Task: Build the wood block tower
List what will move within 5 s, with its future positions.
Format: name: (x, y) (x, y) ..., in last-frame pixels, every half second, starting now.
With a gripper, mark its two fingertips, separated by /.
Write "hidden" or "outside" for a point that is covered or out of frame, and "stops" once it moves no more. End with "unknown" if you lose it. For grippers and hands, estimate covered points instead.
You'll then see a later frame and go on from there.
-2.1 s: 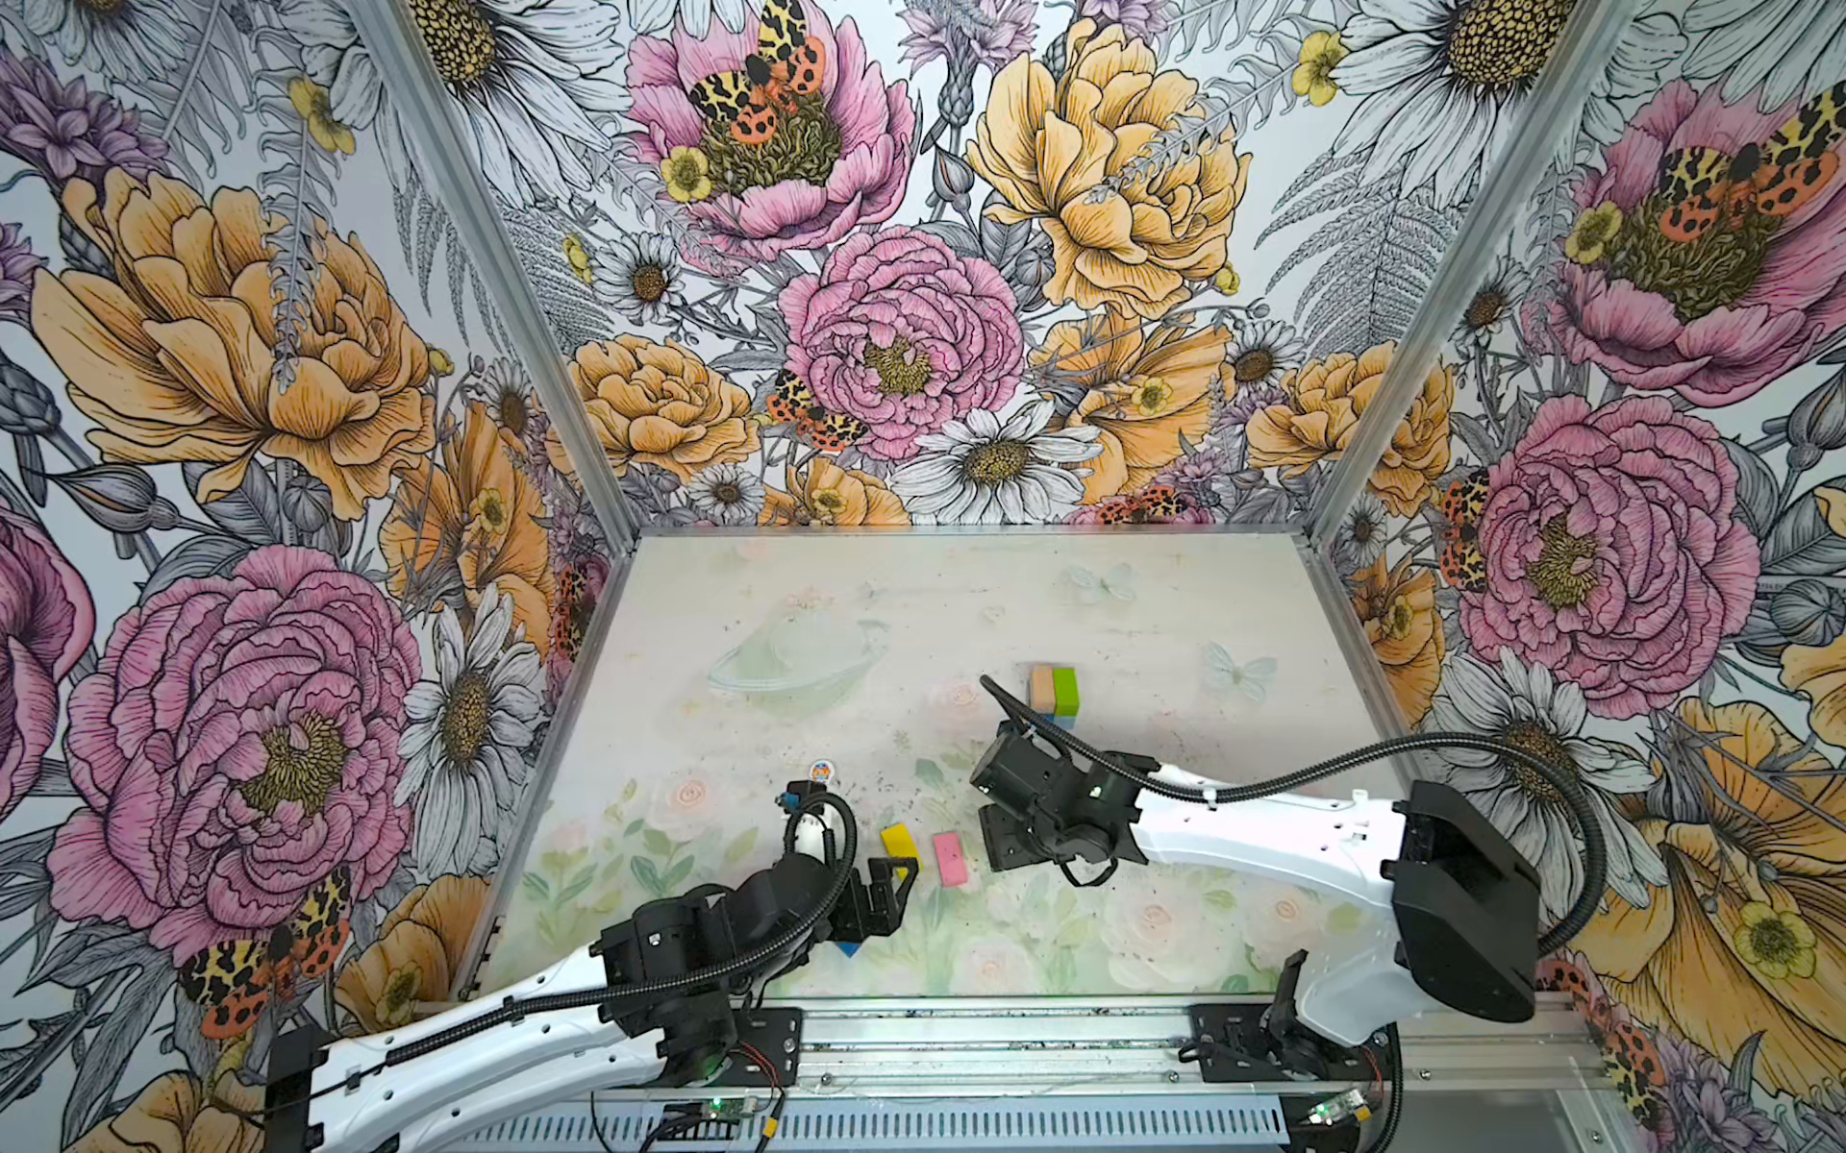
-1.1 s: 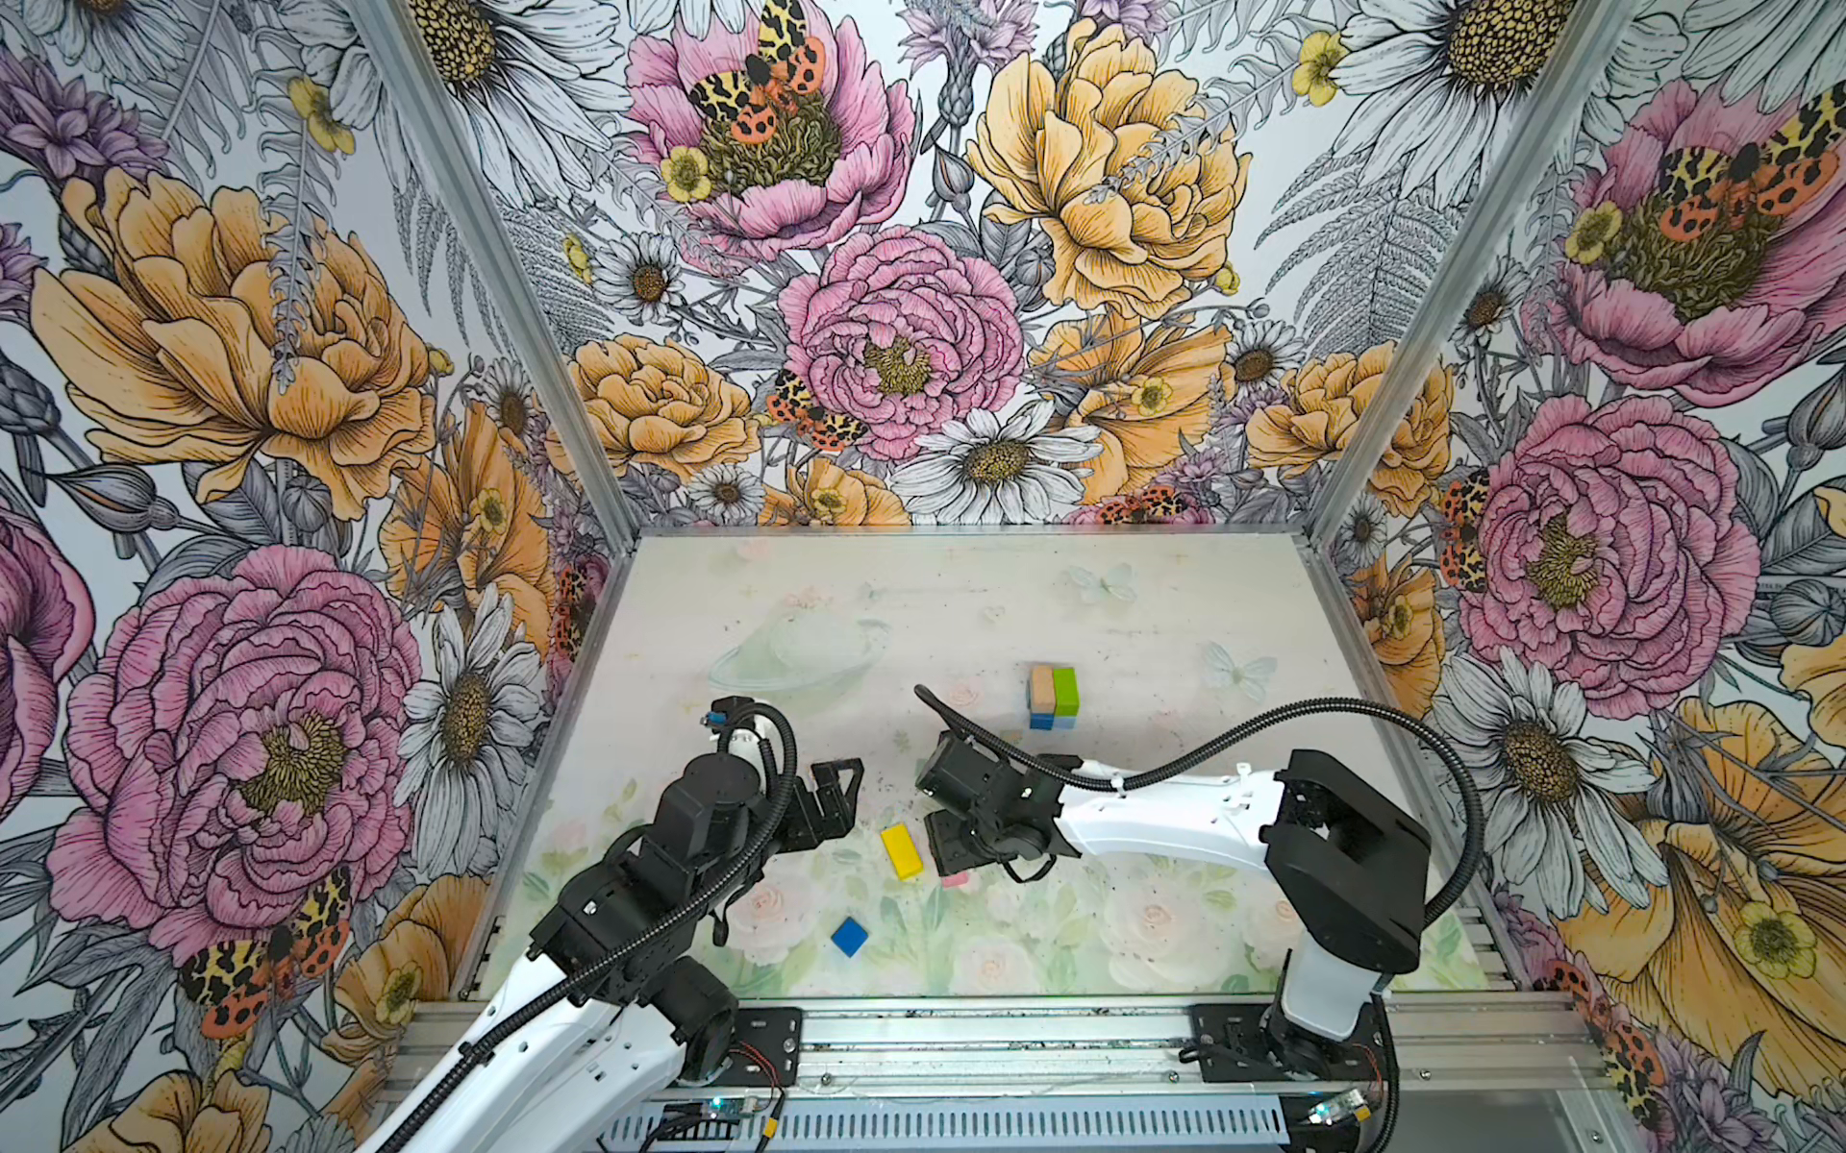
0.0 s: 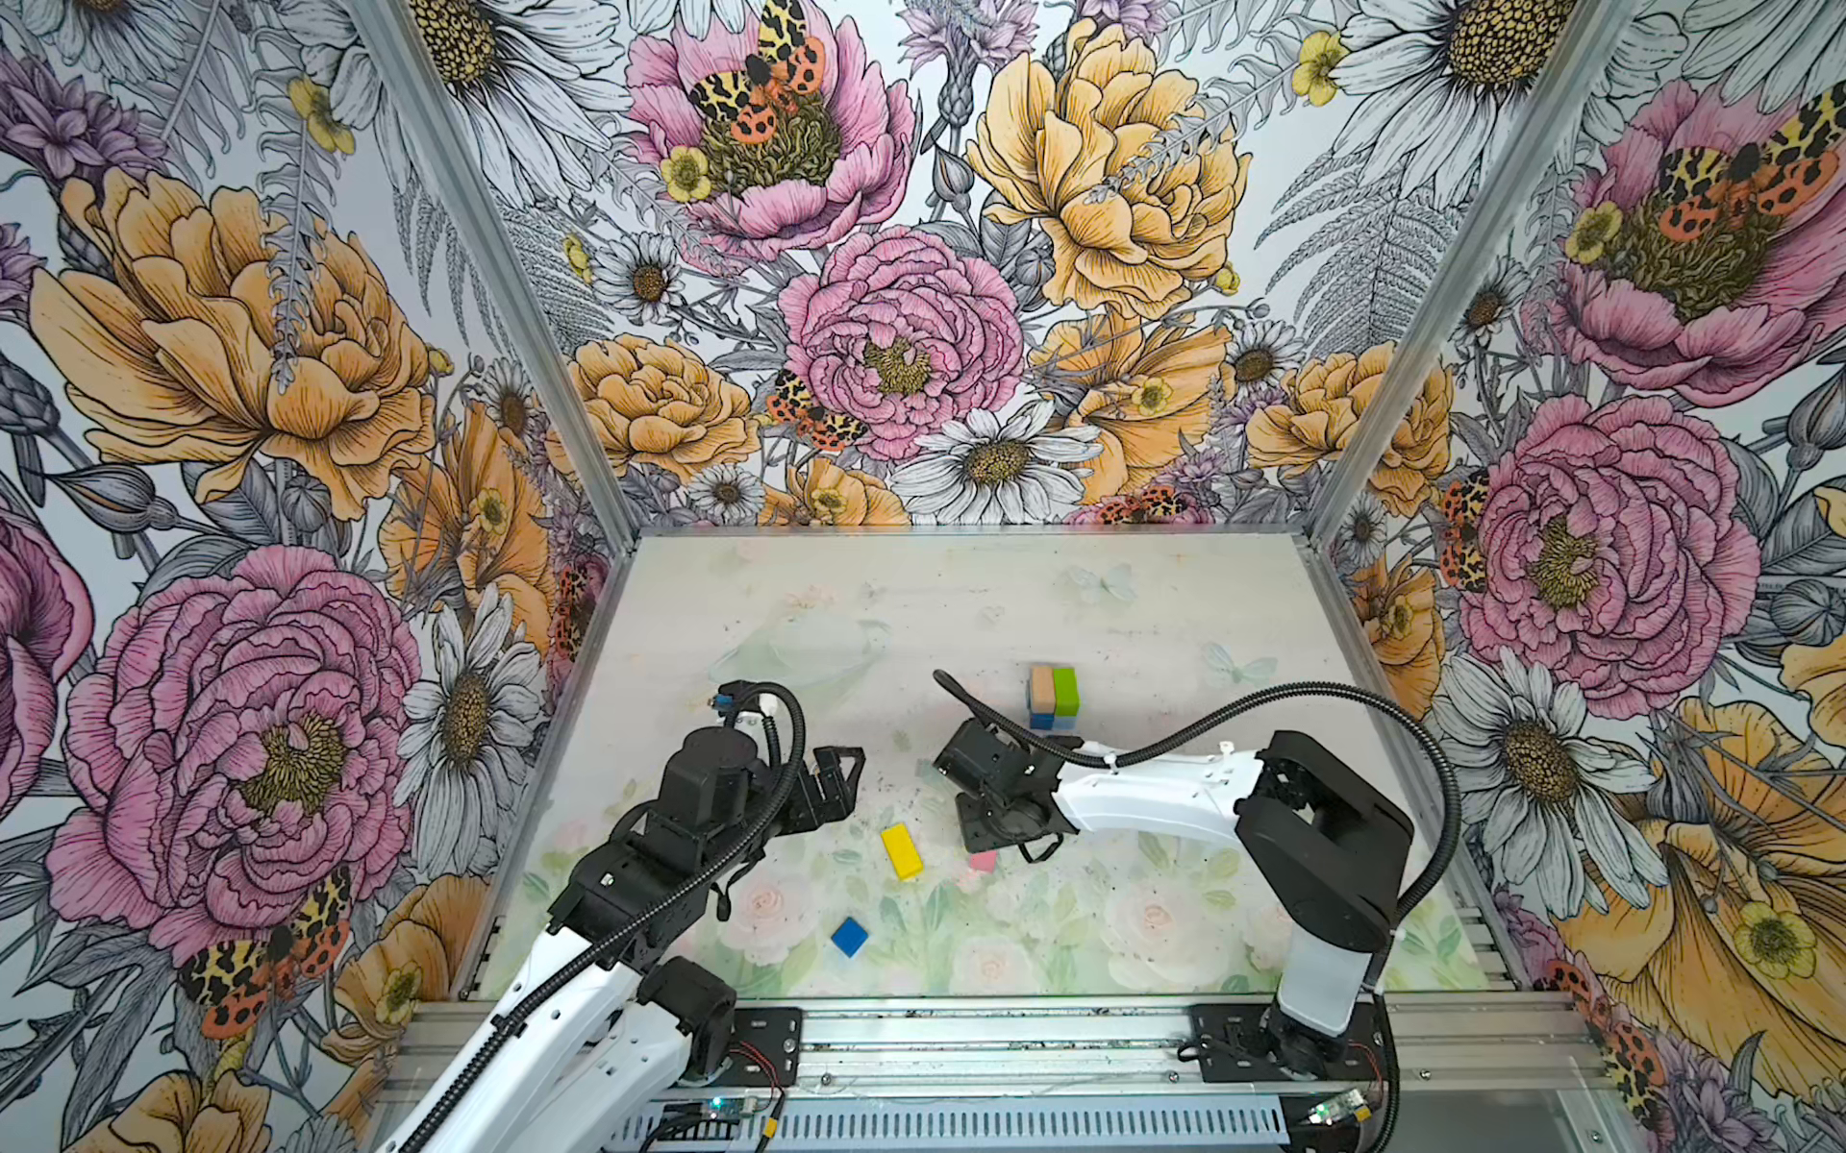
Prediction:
pink rectangular block: (978, 845) (1028, 842) (1030, 842) (1030, 842) (1030, 842) (1030, 842) (1030, 842) (1030, 842) (1030, 842) hidden hidden
robot's left gripper: (793, 770)/(862, 756) (824, 749)/(892, 736) (953, 696)/(1021, 709) (978, 695)/(1048, 713) (954, 685)/(1020, 698) (900, 700)/(966, 712) (866, 714)/(933, 725) (861, 731)/(929, 737) stops
robot's right gripper: (972, 827)/(1003, 820) (1032, 820)/(1076, 815) (1050, 807)/(1097, 801) (1072, 812)/(1120, 806) (1088, 814)/(1140, 805) (1066, 811)/(1124, 798) (1037, 815)/(1109, 790) (1026, 834)/(1092, 799) (1013, 842)/(1070, 808) (1006, 855)/(1051, 822) (1003, 857)/(1045, 822)

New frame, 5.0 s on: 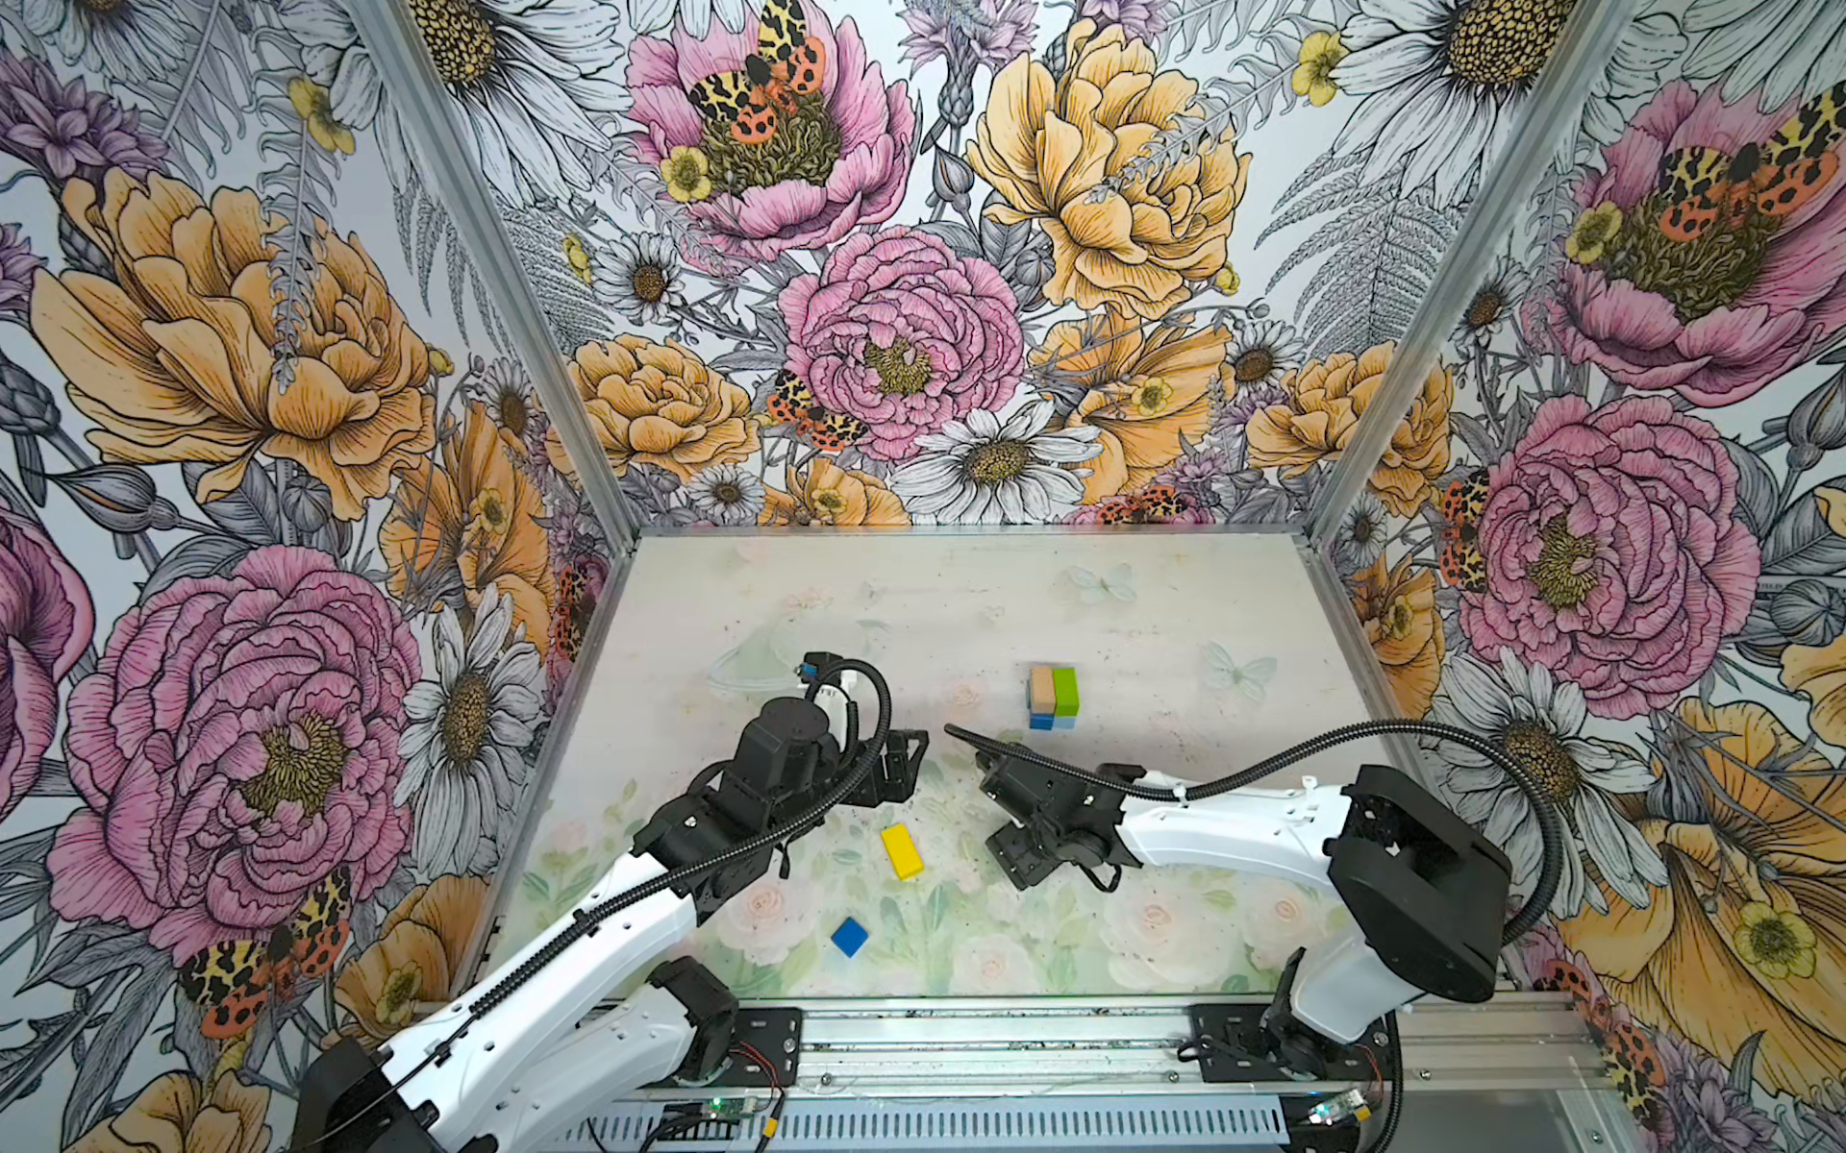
robot's left gripper: (855, 734)/(925, 738) (854, 734)/(924, 739) (854, 736)/(924, 740) (851, 741)/(921, 743) (847, 742)/(917, 744) (845, 741)/(915, 743) (837, 738)/(908, 740) (864, 761)/(930, 772) (885, 754)/(949, 766) stops
robot's right gripper: (1003, 857)/(1045, 822) (1002, 856)/(1047, 817) (1002, 852)/(1049, 810) (1002, 867)/(1042, 824) (1004, 859)/(1035, 826) (1011, 841)/(1047, 811) (1034, 759)/(1078, 740) (1054, 678)/(1100, 670) (1041, 661)/(1087, 659) stops

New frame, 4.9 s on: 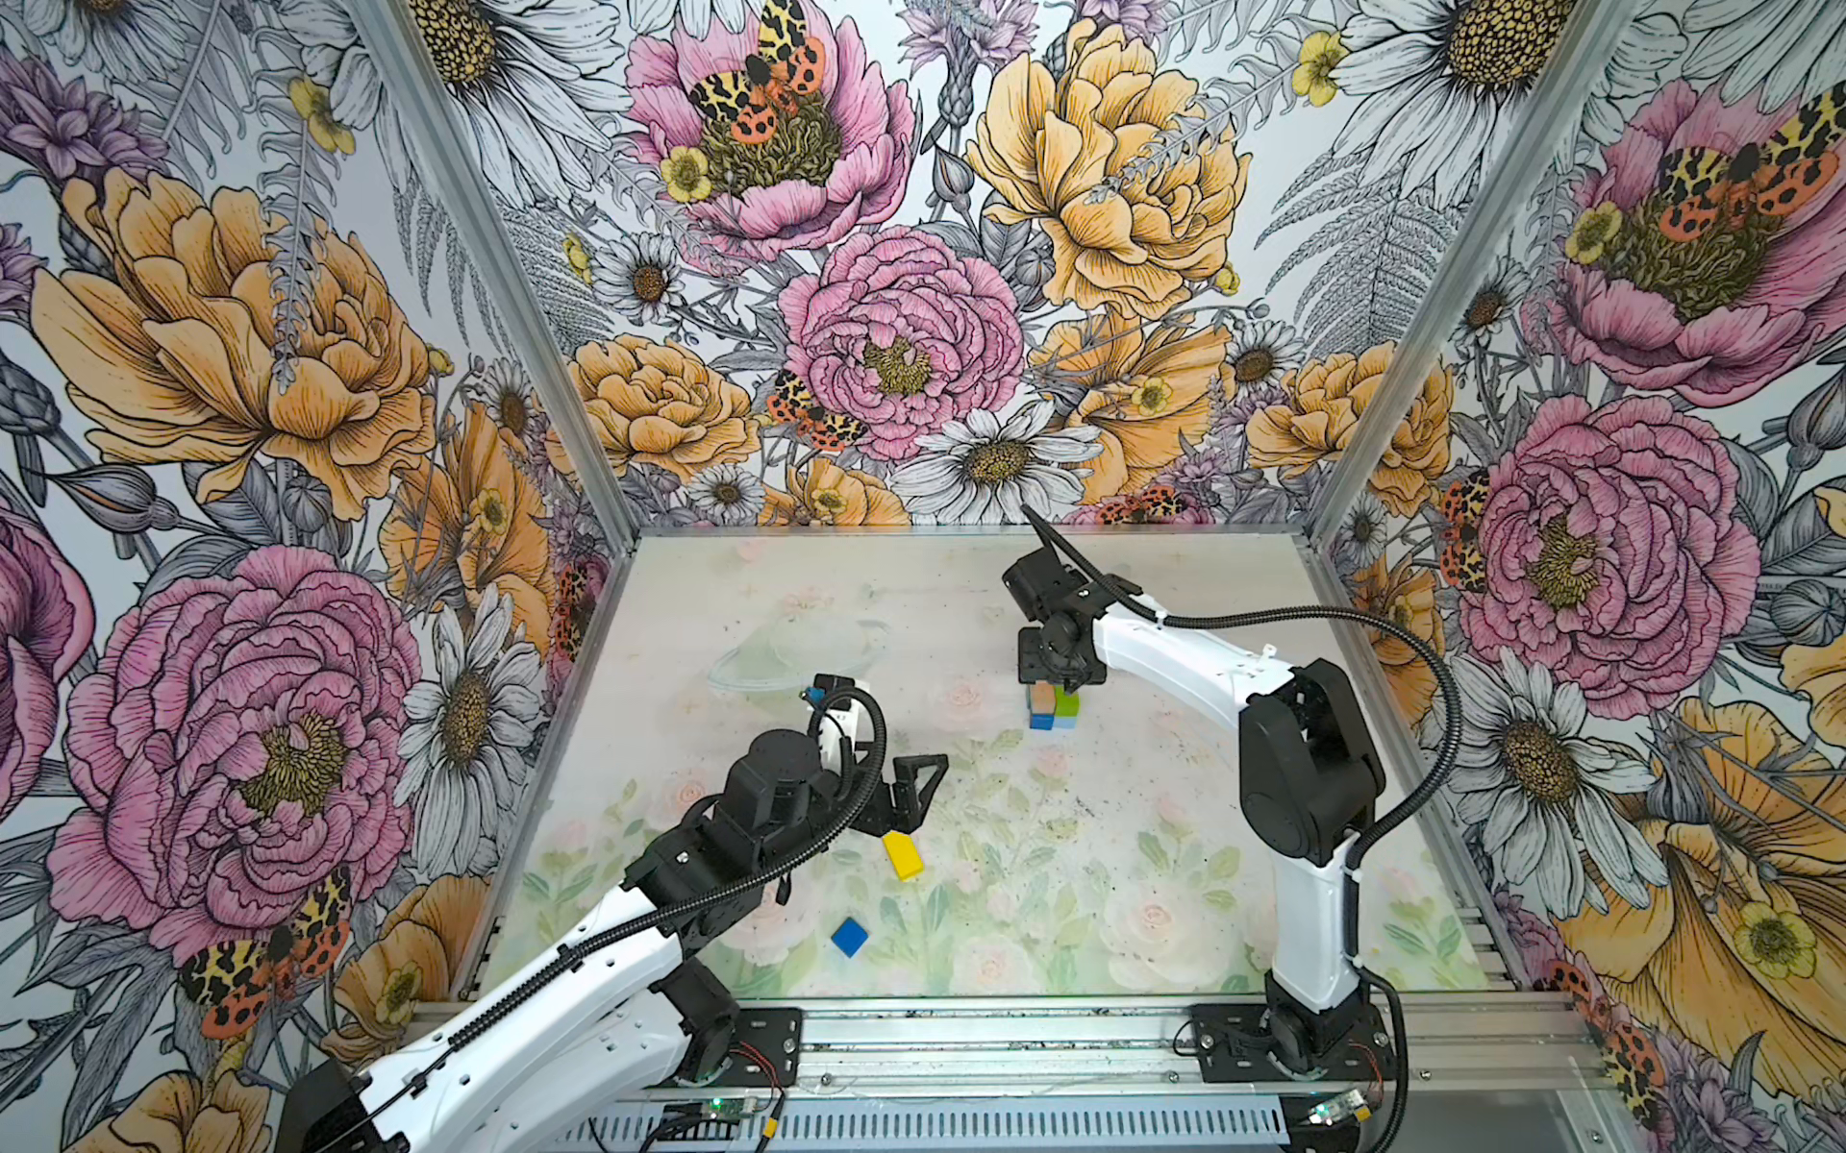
robot's left gripper: (882, 748)/(946, 763) (879, 746)/(943, 760) (878, 745)/(942, 758) (877, 745)/(941, 758) (877, 747)/(942, 759) (853, 798)/(919, 800) (864, 861)/(927, 859) (885, 873)/(951, 869) (903, 857)/(969, 851) (885, 846)/(951, 837) (887, 859)/(953, 851)
robot's right gripper: (1034, 667)/(1078, 667) (1033, 663)/(1076, 664) (1034, 665)/(1078, 665) (1034, 663)/(1077, 664) (1027, 663)/(1082, 663) (1026, 659)/(1088, 657) (1070, 729)/(1135, 725) (1096, 757)/(1162, 754) stops

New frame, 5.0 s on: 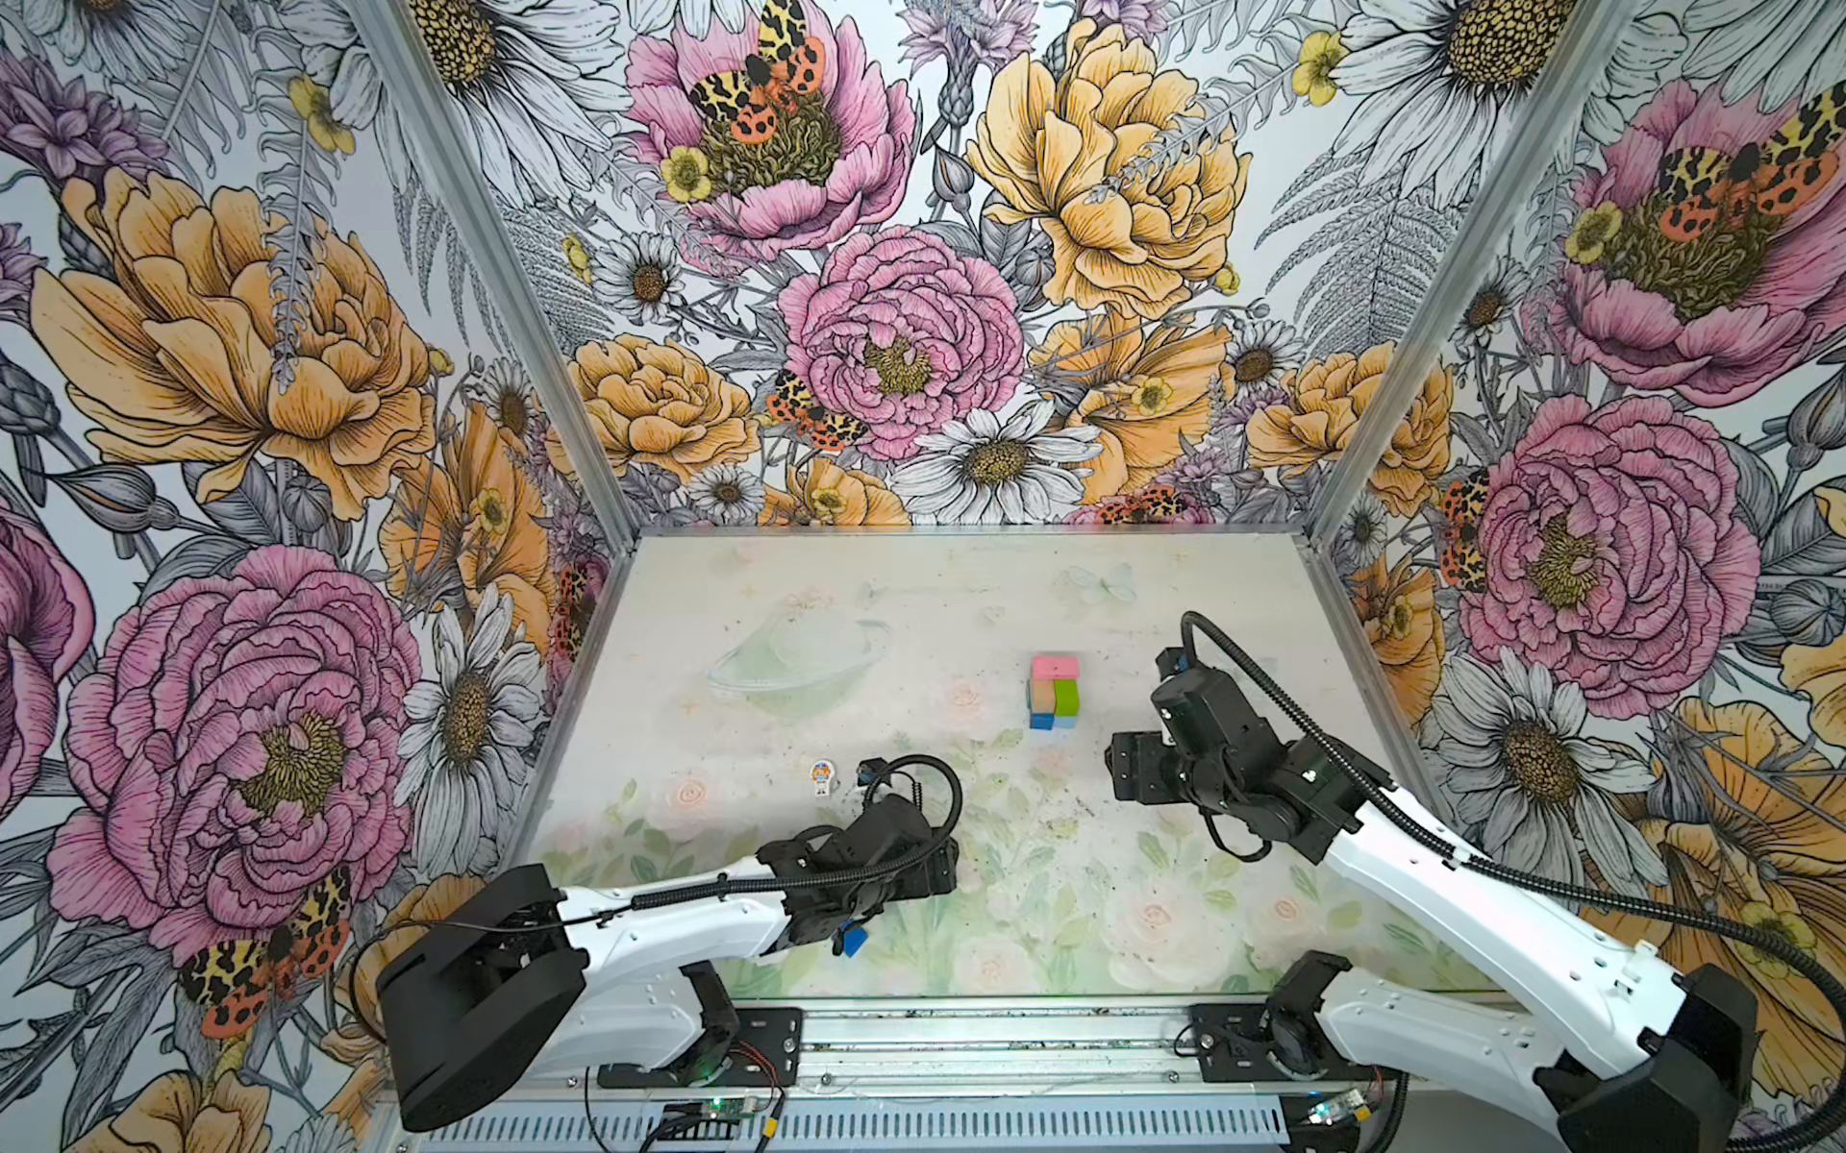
robot's left gripper: (889, 858)/(956, 850) (949, 828)/(1011, 827) (931, 805)/(997, 806) (816, 833)/(876, 813) (803, 842)/(860, 820) (795, 847)/(852, 824) (794, 847)/(850, 823) (793, 848)/(850, 823) (792, 847)/(848, 822) (792, 842)/(849, 818) (799, 831)/(858, 809)
robot's right gripper: (1109, 756)/(1176, 753) (1122, 753)/(1189, 752) (1122, 767)/(1185, 764) (1024, 819)/(1077, 800) (943, 857)/(998, 824) (924, 868)/(979, 832) (917, 872)/(969, 833) (920, 869)/(963, 836) (923, 863)/(959, 835) (942, 822)/(982, 798) (1028, 726)/(1073, 719)

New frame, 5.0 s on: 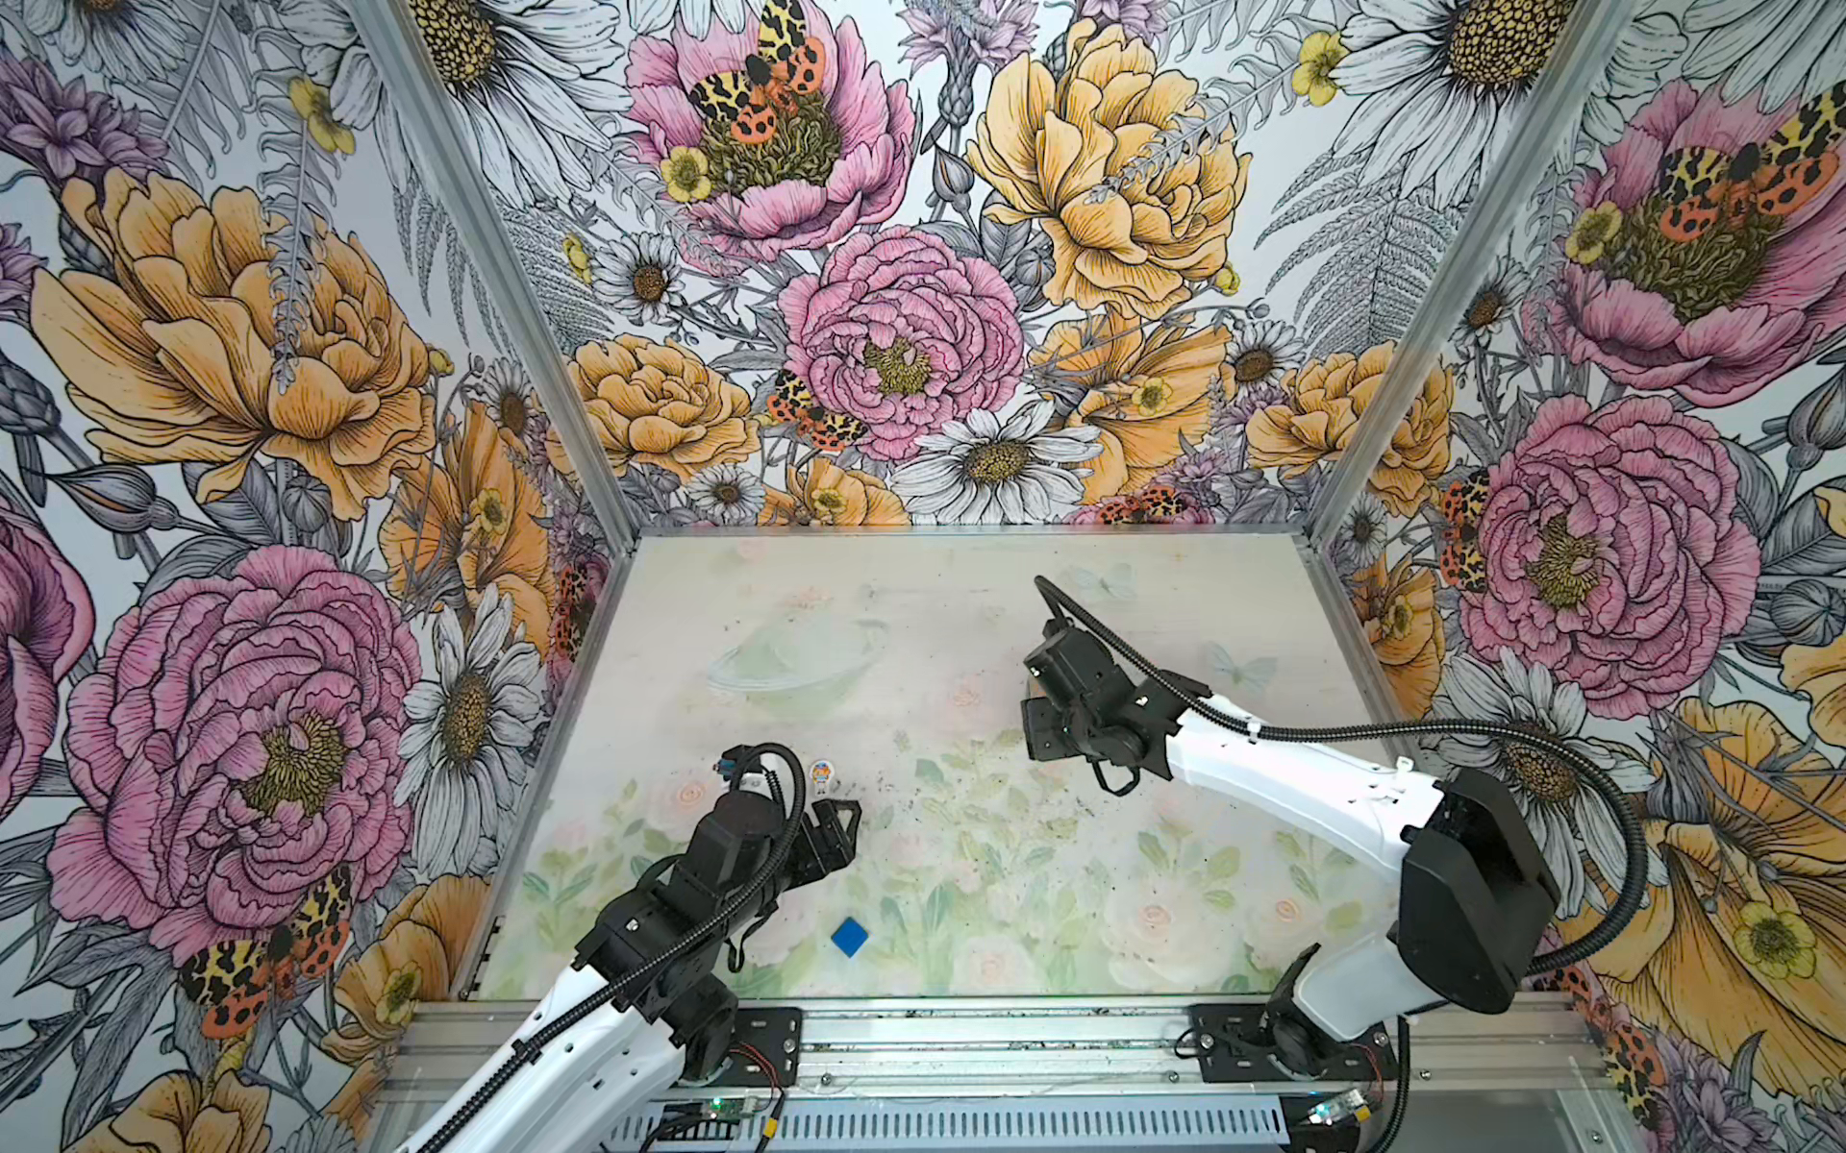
robot's left gripper: (799, 831)/(858, 809) (817, 802)/(877, 785) (813, 793)/(873, 776) (810, 787)/(869, 770) (810, 786)/(868, 768) (810, 786)/(868, 768) (809, 785)/(867, 766) (809, 784)/(867, 766) (811, 781)/(867, 764) (838, 820)/(896, 809) (848, 847)/(911, 840)
robot's right gripper: (1028, 726)/(1073, 719) (1047, 702)/(1092, 700) (1040, 690)/(1084, 691) (1043, 683)/(1087, 686) (1039, 687)/(1082, 689) (1035, 684)/(1078, 686) (1034, 685)/(1077, 687) (1028, 684)/(1082, 687) (1041, 657)/(1099, 663) (1055, 701)/(1115, 702) (1086, 736)/(1148, 735)

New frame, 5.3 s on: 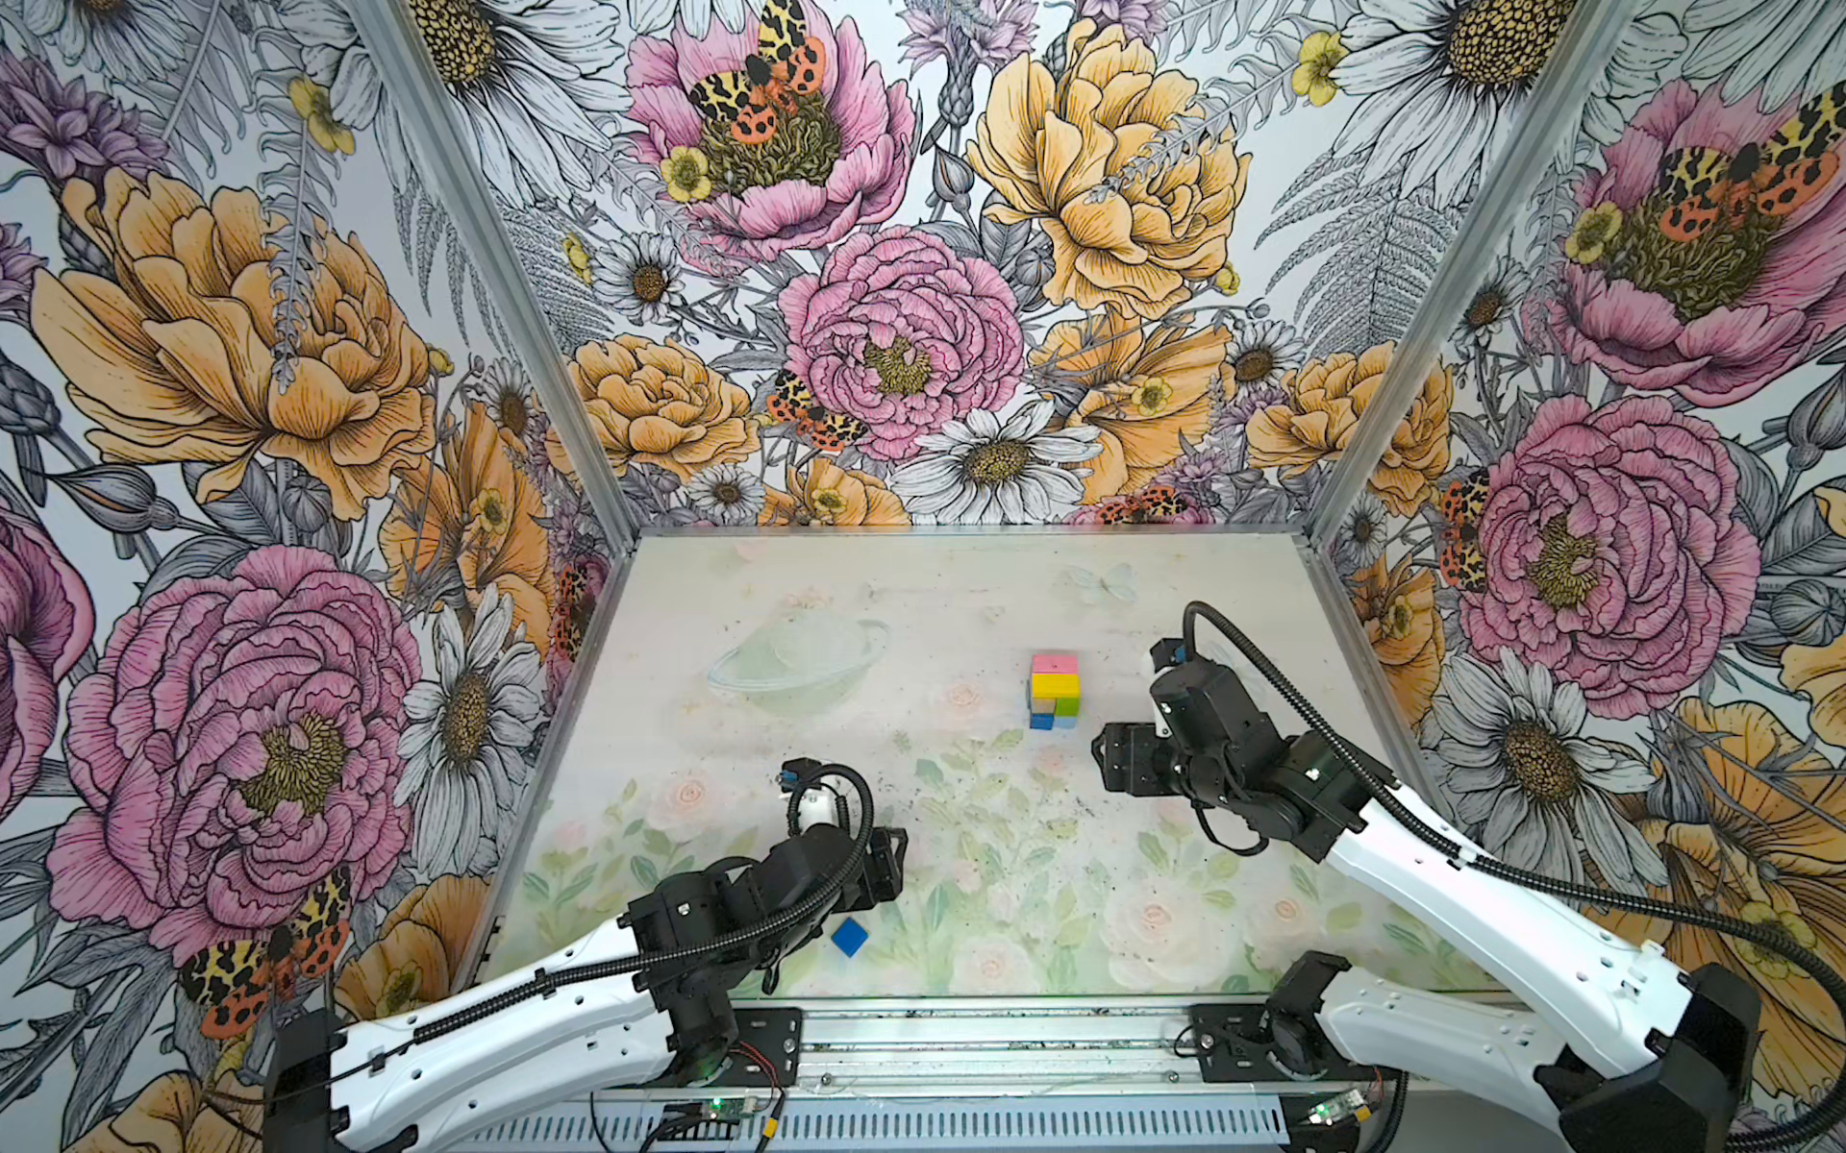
robot's left gripper: (839, 846)/(905, 837) (790, 825)/(854, 801) (788, 817)/(851, 793) (783, 805)/(843, 781) (781, 792)/(839, 770) (775, 797)/(834, 775) (777, 807)/(833, 787) (789, 787)/(843, 771) (807, 782)/(850, 772) (825, 778)/(855, 772) (855, 780)/(881, 777)
robot's right gripper: (1094, 748)/(1157, 746) (1095, 747)/(1160, 745) (1092, 735)/(1156, 733) (1070, 713)/(1133, 713) (1041, 705)/(1104, 704) (1023, 711)/(1085, 705) (1028, 715)/(1091, 709) (1035, 727)/(1098, 720) (1054, 728)/(1117, 723) (1062, 731)/(1125, 727) (1069, 734)/(1132, 730)

